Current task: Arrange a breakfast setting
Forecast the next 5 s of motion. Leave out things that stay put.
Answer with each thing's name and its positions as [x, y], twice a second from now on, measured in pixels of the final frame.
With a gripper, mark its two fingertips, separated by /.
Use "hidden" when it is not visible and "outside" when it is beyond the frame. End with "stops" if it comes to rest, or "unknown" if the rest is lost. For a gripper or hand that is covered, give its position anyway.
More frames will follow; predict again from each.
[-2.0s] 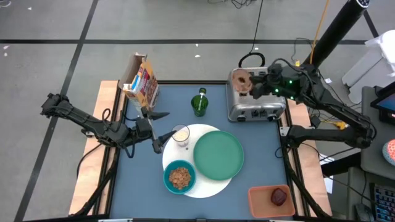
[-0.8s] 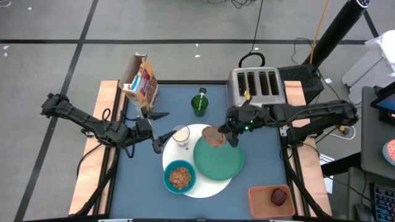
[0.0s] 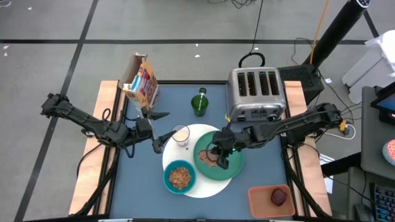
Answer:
robot's right gripper: [210, 151]/[210, 150] [209, 153]/[209, 152] [211, 152]/[212, 151] [211, 152]/[211, 150] [210, 148]/[211, 142] [216, 141]/[216, 129] [239, 140]/[235, 124] [238, 150]/[234, 134] [245, 172]/[246, 162] [260, 192]/[269, 185] [268, 198]/[282, 194]

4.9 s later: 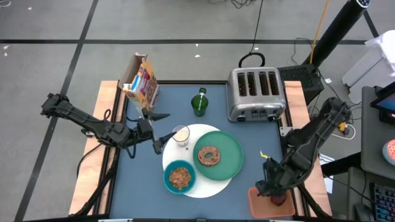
robot's right gripper: [267, 197]/[280, 193] [271, 198]/[285, 195] [274, 198]/[289, 196] [274, 198]/[289, 196] [273, 199]/[287, 197] [272, 199]/[286, 197] [273, 199]/[287, 197] [271, 194]/[286, 193] [271, 195]/[285, 194] [270, 196]/[284, 194] [265, 198]/[278, 192]

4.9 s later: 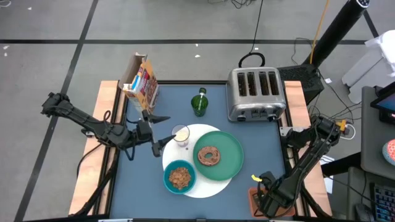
robot's right gripper: [266, 198]/[278, 192] [265, 198]/[278, 194] [265, 199]/[278, 194] [267, 198]/[279, 193] [265, 202]/[278, 199] [263, 200]/[277, 197] [260, 198]/[273, 195] [253, 196]/[265, 192] [254, 196]/[264, 193] [255, 196]/[264, 193] [257, 197]/[266, 194]

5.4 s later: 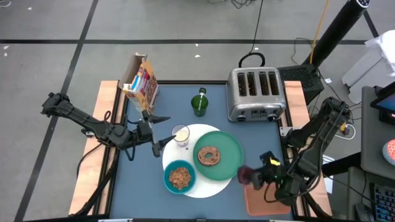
dark red plum: [245, 175] [233, 151] [223, 131] [216, 122] [216, 116] [208, 115] [202, 117] [201, 120] [201, 121] stops
robot's right gripper: [244, 177]/[250, 173] [233, 154]/[239, 146] [222, 135]/[229, 126] [216, 129]/[222, 119] [216, 120]/[222, 111] [209, 122]/[214, 112] [201, 121]/[206, 112] [200, 125]/[204, 116] [200, 124]/[204, 115] [202, 126]/[205, 117] [203, 127]/[207, 118]

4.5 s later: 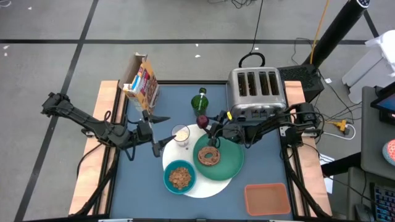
robot's right gripper: [202, 126]/[205, 117] [203, 127]/[207, 118] [205, 127]/[208, 119] [203, 131]/[207, 120] [203, 130]/[207, 118] [199, 126]/[204, 114] [204, 112]/[211, 100] [209, 101]/[216, 90] [206, 90]/[216, 82] [207, 93]/[216, 87] [202, 93]/[211, 87]

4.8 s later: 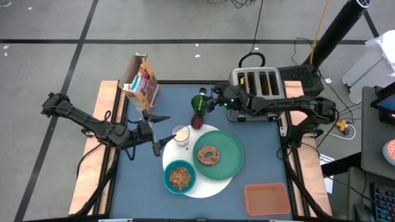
metal spoon: [201, 99] [201, 99] [201, 99] [201, 99] [201, 99] [201, 99] [200, 98] [198, 98] [198, 98] [198, 95] [198, 90]
robot's right gripper: [202, 94]/[210, 88] [204, 90]/[214, 85] [198, 94]/[207, 89] [197, 97]/[206, 91] [196, 95]/[204, 90] [197, 94]/[202, 91] [198, 93]/[201, 91] [199, 92]/[200, 92] [200, 92]/[200, 92] [199, 92]/[199, 92] [200, 86]/[200, 86]

